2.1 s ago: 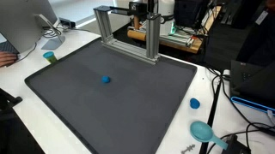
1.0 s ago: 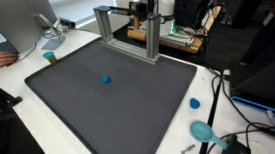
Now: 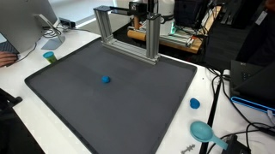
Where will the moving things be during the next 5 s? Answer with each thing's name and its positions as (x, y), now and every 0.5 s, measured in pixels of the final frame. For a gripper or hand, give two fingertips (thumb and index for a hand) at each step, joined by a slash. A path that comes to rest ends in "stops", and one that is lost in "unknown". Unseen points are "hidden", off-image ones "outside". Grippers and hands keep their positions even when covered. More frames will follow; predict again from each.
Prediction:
gripper: outside outside outside outside outside outside outside outside/(144, 1) (127, 1)/(142, 2) (129, 1)/(144, 3) (129, 4)/(142, 7)

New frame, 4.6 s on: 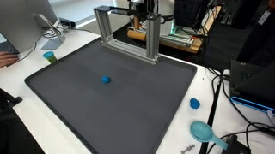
gripper: (129, 1)/(144, 4) (130, 5)/(141, 8) (131, 7)/(141, 10) (132, 8)/(141, 10) (131, 4)/(142, 7) (132, 3)/(141, 5) (132, 3)/(141, 6) (132, 4)/(140, 6) (128, 3)/(141, 6) (130, 4)/(140, 6) (128, 2)/(142, 5)

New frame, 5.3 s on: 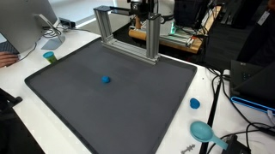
gripper: (129, 2)/(142, 5) (131, 3)/(143, 6) (134, 5)/(141, 6) (133, 5)/(141, 7) (133, 6)/(141, 7) (133, 6)/(141, 7) (134, 6)/(144, 9) (133, 6)/(141, 9) (134, 7)/(144, 9) (133, 7)/(141, 8) (130, 8)/(138, 9)

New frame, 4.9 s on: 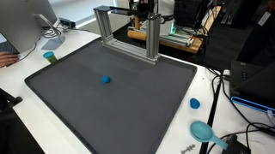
wooden roller with black grip block: (137, 24) (126, 30) (107, 44) (104, 44) (101, 43) (97, 43) (90, 44) (100, 49) (106, 53) (105, 58) (104, 63)
gripper: (132, 8)/(140, 9) (122, 11)/(130, 13) (102, 24)/(110, 28) (99, 27)/(108, 30) (102, 29)/(111, 33) (87, 20)/(92, 25) (82, 25)/(86, 29) (88, 32)/(93, 36) (100, 35)/(106, 39) (100, 46)/(106, 50) (99, 48)/(104, 52)

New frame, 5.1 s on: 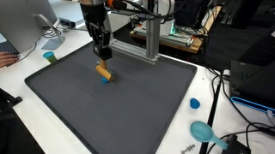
wooden roller with black grip block: (104, 64) (104, 65) (103, 66) (103, 67) (103, 67) (104, 68) (103, 68) (103, 68) (102, 69) (100, 70) (99, 71)
gripper: (98, 48)/(104, 52) (99, 49)/(104, 53) (98, 51)/(102, 55) (97, 51)/(101, 56) (97, 52)/(102, 56) (97, 53)/(101, 57) (97, 53)/(101, 57) (97, 53)/(100, 57) (96, 53)/(100, 58) (96, 54)/(99, 58) (93, 55)/(96, 59)

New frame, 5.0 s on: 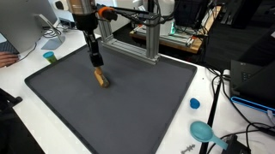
wooden roller with black grip block: (99, 71) (97, 72) (94, 73) (91, 74) (83, 68) (95, 69) (100, 71) (102, 70) (102, 69) (103, 68) (105, 68)
human hand: (10, 53)/(18, 56) (10, 52)/(17, 55) (2, 48)/(5, 50) (4, 42)/(9, 44) (4, 40)/(8, 44) (4, 40)/(10, 45) (4, 40)/(10, 45) (4, 41)/(9, 45) (4, 41)/(9, 44) outside outside
gripper: (93, 55)/(96, 59) (92, 55)/(94, 60) (89, 57)/(92, 62) (87, 58)/(89, 63) (77, 50)/(78, 55) (92, 52)/(95, 57) (94, 55)/(97, 60) (96, 55)/(99, 60) (97, 54)/(99, 58) (97, 54)/(99, 58) (98, 53)/(101, 58)

